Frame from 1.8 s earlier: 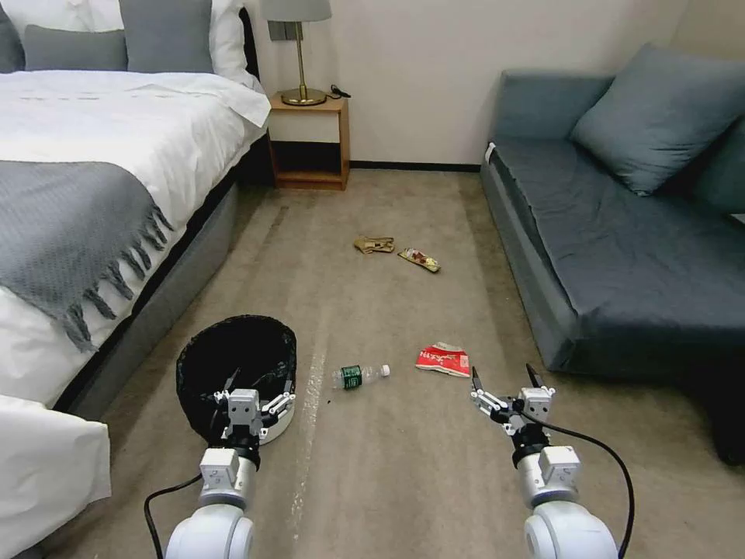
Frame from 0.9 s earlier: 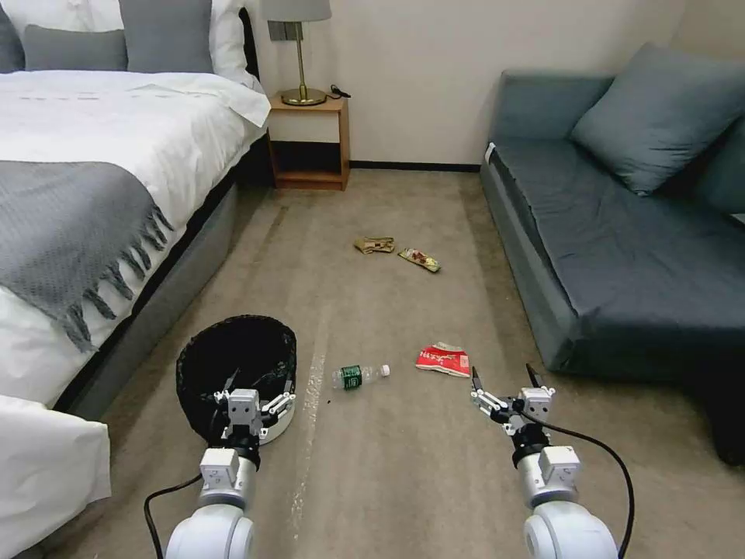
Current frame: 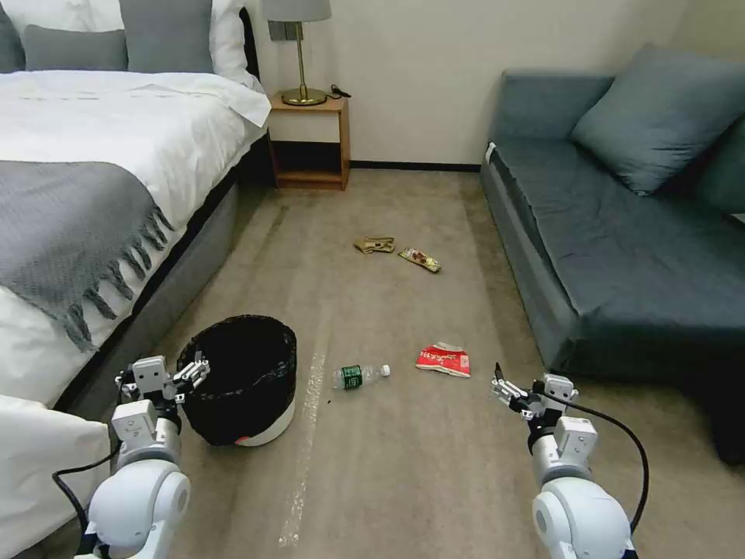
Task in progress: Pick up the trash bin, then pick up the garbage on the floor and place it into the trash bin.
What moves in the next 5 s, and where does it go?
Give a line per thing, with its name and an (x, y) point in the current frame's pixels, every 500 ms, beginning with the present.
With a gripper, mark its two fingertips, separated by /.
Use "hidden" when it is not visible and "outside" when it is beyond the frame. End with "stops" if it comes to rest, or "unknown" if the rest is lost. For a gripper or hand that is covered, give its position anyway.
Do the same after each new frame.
trash bin with black liner: (237, 380) (237, 380) (237, 380) (237, 380) (237, 380) (235, 385) (224, 382) (207, 373) (197, 368) stops
clear plastic bottle with green label: (359, 376) (359, 376) (359, 376) (359, 376) (359, 376) (359, 376) (359, 376) (359, 376) (358, 384) (357, 403) (357, 423)
red and white snack packet: (443, 360) (443, 360) (443, 360) (443, 360) (443, 360) (443, 360) (443, 360) (443, 360) (445, 367) (448, 385) (451, 403)
crumpled brown paper: (375, 245) (375, 245) (375, 245) (375, 245) (375, 245) (375, 245) (375, 245) (375, 245) (375, 248) (374, 257) (374, 265)
yellow snack wrapper: (419, 260) (419, 260) (419, 260) (419, 260) (419, 260) (419, 260) (419, 260) (419, 260) (420, 263) (421, 273) (422, 282)
robot's left gripper: (142, 359)/(201, 347) (130, 356)/(183, 338) (136, 372)/(188, 355) (151, 367)/(200, 350) (168, 383)/(207, 369) (184, 385)/(196, 381) (153, 368)/(156, 367) (134, 348)/(137, 348) (131, 345)/(135, 345) (136, 344)/(139, 344) (139, 345)/(143, 345)
robot's right gripper: (553, 371)/(500, 364) (549, 377)/(496, 371) (552, 377)/(499, 371) (548, 376)/(495, 370) (551, 379)/(499, 372) (542, 383)/(490, 376) (531, 377)/(480, 372) (530, 380)/(480, 374) (526, 379)/(477, 373) stops

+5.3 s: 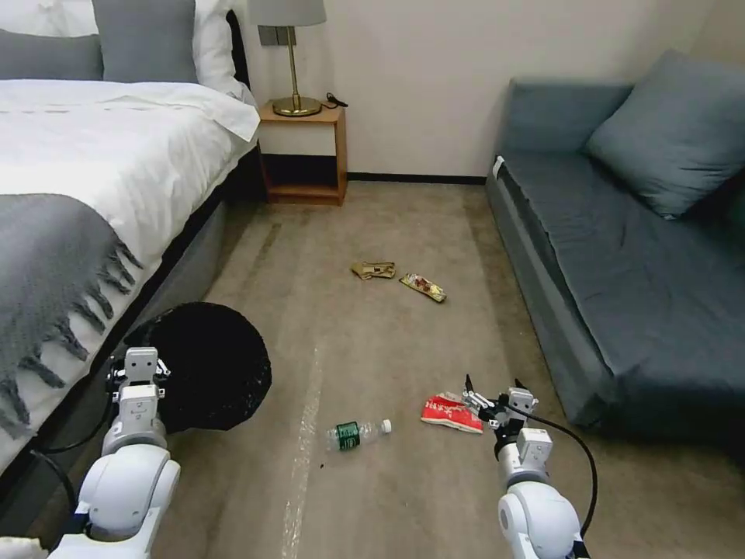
trash bin with black liner: (199, 368) (198, 369) (200, 365) (204, 358) (210, 356) (215, 358) (219, 360) (218, 362) (217, 364) (221, 360) (239, 352)
clear plastic bottle with green label: (356, 434) (355, 458) (356, 472) (356, 473) (356, 473) (356, 474) (356, 468) (357, 451) (357, 434) (348, 327) (257, 305)
red and white snack packet: (453, 413) (456, 434) (459, 447) (459, 448) (459, 448) (459, 448) (459, 448) (459, 448) (459, 448) (459, 448) hidden
crumpled brown paper: (374, 270) (373, 280) stops
yellow snack wrapper: (423, 288) (423, 298) (426, 304) stops
robot's left gripper: (140, 345)/(143, 345) (140, 348)/(143, 348) (138, 344)/(141, 344) (145, 335)/(149, 335) (149, 336)/(153, 336) (154, 334)/(158, 334) (162, 338)/(165, 338) (163, 338)/(166, 338) (161, 341)/(164, 340) (163, 333)/(166, 333) (180, 327)/(183, 327)
robot's right gripper: (518, 381)/(470, 376) (511, 383)/(464, 378) (503, 380)/(457, 377) (455, 365)/(417, 378) (383, 412)/(357, 446) (341, 441)/(319, 483) (344, 451)/(327, 496) (346, 464)/(338, 489) (346, 435)/(340, 447) (341, 294)/(331, 302) (242, 284)/(228, 288)

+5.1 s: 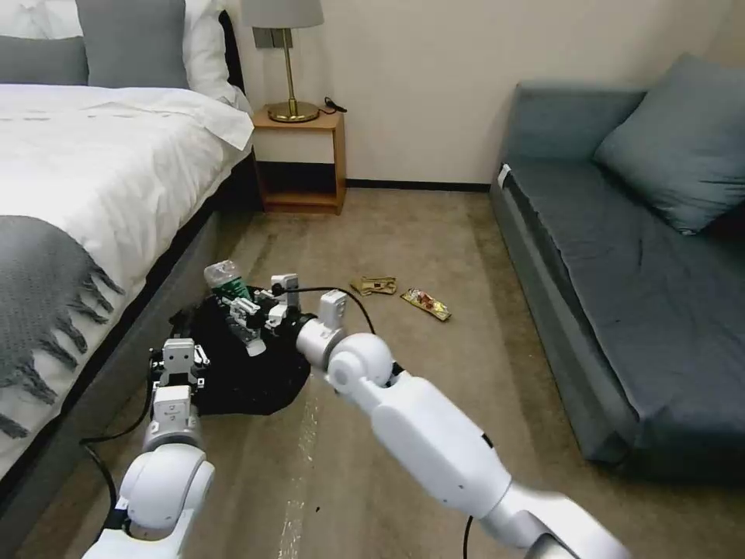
clear plastic bottle with green label: (235, 306) (258, 331) (241, 366) (226, 384) (228, 387) (228, 388) (229, 389) (231, 390) (234, 391) (236, 391) (242, 393)
red and white snack packet: hidden (459, 448) hidden hidden (459, 448) (460, 446) (460, 441) (449, 420) (423, 375) (398, 331) (335, 337)
robot's left gripper: (183, 329)/(187, 328) (182, 324)/(185, 324) (181, 327)/(184, 327) (166, 333)/(169, 333) (174, 334)/(177, 334) (174, 335)/(178, 334) (175, 334)/(178, 334) (177, 335)/(180, 335) (178, 337)/(182, 337) (186, 337)/(189, 337) (194, 338)/(197, 338)
robot's right gripper: (235, 286)/(221, 291) (261, 318)/(247, 324) (286, 321)/(250, 342) (352, 322)/(320, 348) (454, 392)/(435, 426) (474, 423)/(457, 457) (466, 434)/(458, 449) (464, 437)/(464, 438) (453, 399)/(453, 399) (405, 325)/(405, 325) (318, 320)/(318, 320)

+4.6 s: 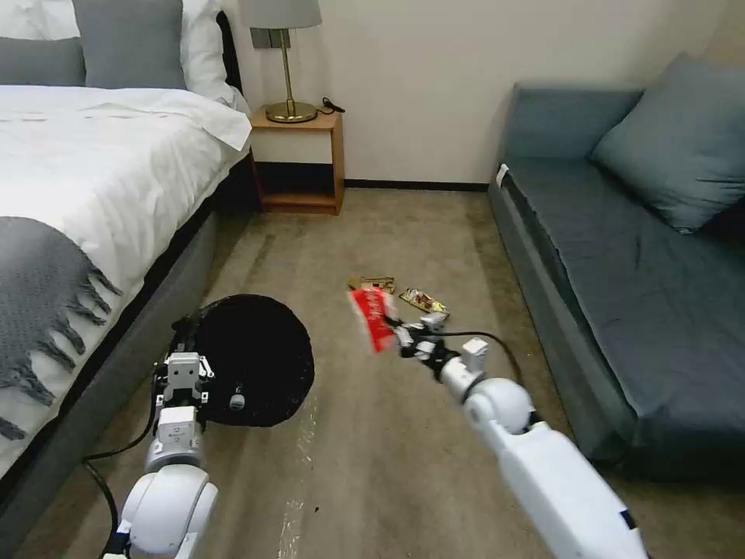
red and white snack packet: (374, 318) (326, 342) (285, 363) (272, 370) (262, 376) stops
crumpled brown paper: (374, 285) (374, 285) (374, 285) (374, 285) (374, 285) (374, 285) (374, 287) (373, 294) (373, 305) (375, 322) (376, 347)
yellow snack wrapper: (426, 305) (426, 305) (426, 305) (426, 305) (426, 305) (426, 305) (426, 306) (426, 314) (430, 326) (433, 345) (439, 373)
robot's left gripper: (188, 337)/(191, 337) (194, 337)/(197, 337) (205, 338)/(208, 338) (204, 340)/(207, 339) (190, 339)/(193, 339) (186, 341)/(190, 341) (187, 338)/(190, 338) (187, 340)/(190, 340) (189, 341)/(192, 341) (191, 340)/(194, 340) (196, 340)/(199, 340)
robot's right gripper: (388, 317)/(388, 318) (306, 330)/(306, 330) (303, 357)/(299, 359) (317, 339)/(291, 352) (402, 324)/(365, 334) (465, 350)/(428, 351) (467, 352)/(431, 352) (467, 353)/(431, 352) (468, 354)/(431, 353) (467, 352)/(431, 353) (465, 345)/(428, 348)

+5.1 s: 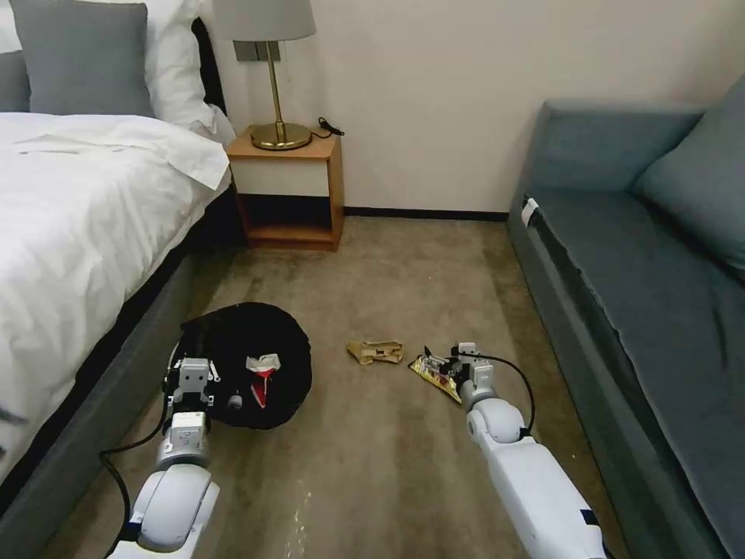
clear plastic bottle with green label: (236, 394) (237, 395) (235, 398) (232, 400) (229, 403) (230, 403) (230, 404) (233, 403) (246, 396) (253, 392) (253, 390)
crumpled brown paper: (376, 352) (376, 378) (377, 391) (378, 403) (380, 415) (379, 416) (378, 417) (371, 406) (341, 347) (302, 323) (266, 350)
yellow snack wrapper: (440, 378) (446, 410) (449, 424) (453, 439) (456, 453) (456, 453) (456, 453) (456, 453) (456, 453) (456, 453) hidden
robot's right gripper: (463, 343)/(426, 347) (458, 339)/(422, 344) (457, 339)/(421, 346) (424, 348)/(393, 366) (379, 387)/(359, 418) (384, 400)/(367, 431) (383, 406)/(375, 420) (378, 404)/(377, 404) (371, 333)/(371, 333) (297, 312)/(297, 312) (285, 353)/(283, 354)

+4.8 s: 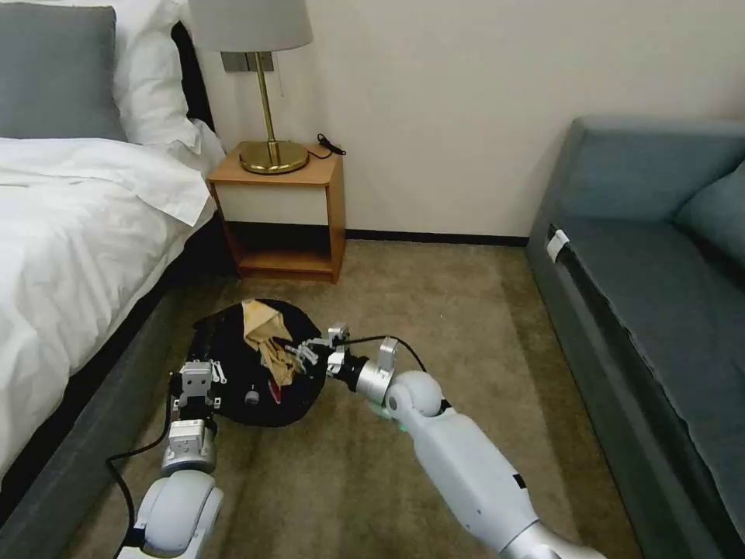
trash bin with black liner: (258, 362) (261, 364) (263, 366) (260, 363) (261, 363) (262, 365) (265, 366) (265, 367) (267, 368) stops
crumpled brown paper: (269, 340) (263, 365) (256, 390) (253, 390) (254, 389) (257, 391) (259, 391) (260, 392) (260, 394) stops
yellow snack wrapper: hidden hidden (456, 453) (456, 453) (456, 453) (456, 452) (455, 448) (455, 442) (451, 423) (420, 389) (365, 365)
robot's left gripper: (206, 341)/(209, 341) (211, 344)/(214, 344) (212, 344)/(215, 344) (209, 340)/(213, 340) (211, 339)/(214, 339) (215, 341)/(218, 341) (218, 342)/(221, 342) (218, 342)/(221, 342) (218, 343)/(221, 343) (221, 345)/(224, 345) (222, 348)/(225, 348)
robot's right gripper: (278, 342)/(278, 342) (292, 355)/(281, 366) (319, 305)/(290, 329) (419, 332)/(389, 354) (439, 395)/(412, 418) (454, 408)/(427, 431) (463, 416)/(436, 437) (454, 420)/(440, 431) (444, 411)/(444, 411) (411, 357)/(411, 357) (358, 336)/(358, 336)

